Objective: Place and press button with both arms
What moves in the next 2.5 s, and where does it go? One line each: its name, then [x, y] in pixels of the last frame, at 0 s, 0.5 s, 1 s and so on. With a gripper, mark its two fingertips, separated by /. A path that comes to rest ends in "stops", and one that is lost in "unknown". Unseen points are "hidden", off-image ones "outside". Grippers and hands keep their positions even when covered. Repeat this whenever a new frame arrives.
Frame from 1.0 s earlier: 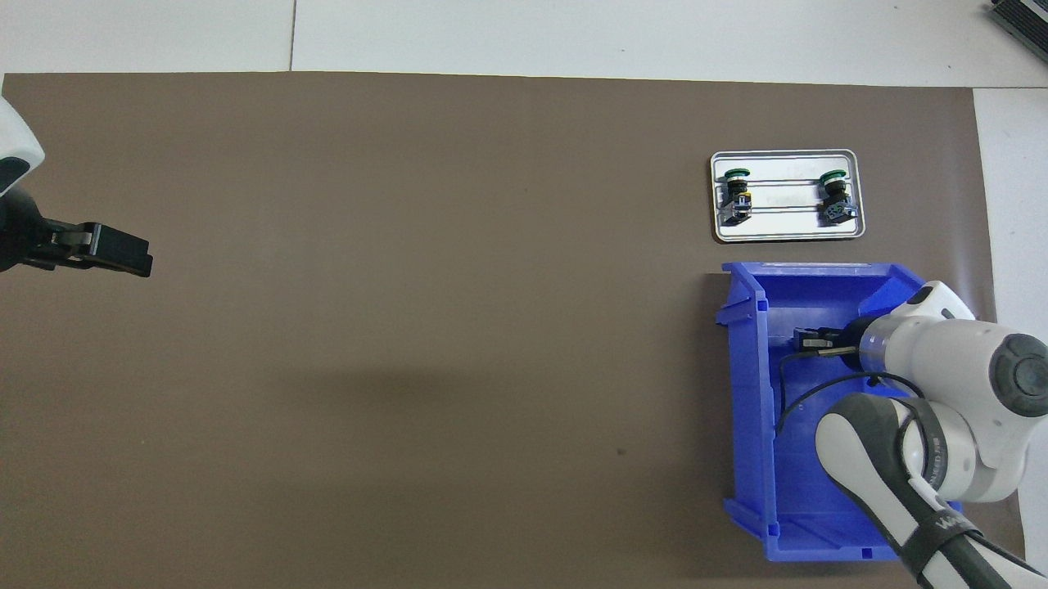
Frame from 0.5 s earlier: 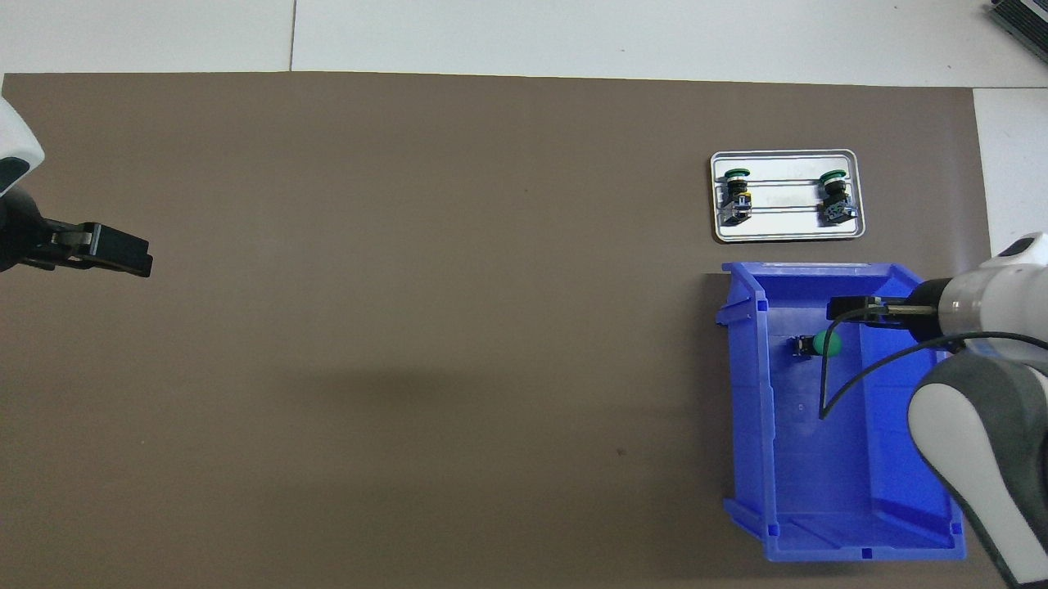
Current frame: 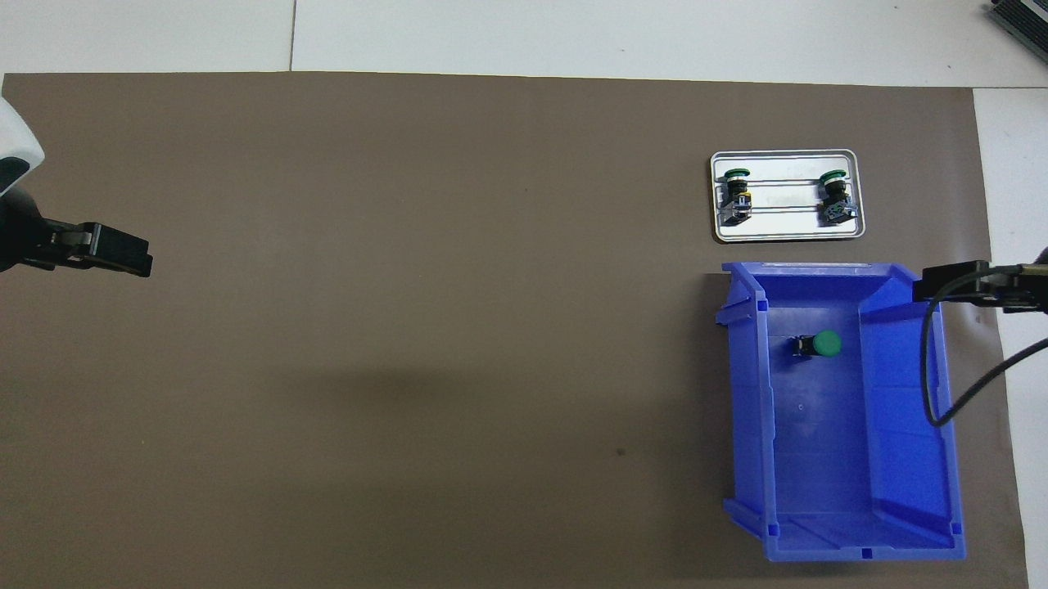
robot's right gripper: [1005, 302]/[919, 292] outside/[977, 284] outside/[969, 280] outside/[964, 279] outside/[960, 280] outside/[967, 280]

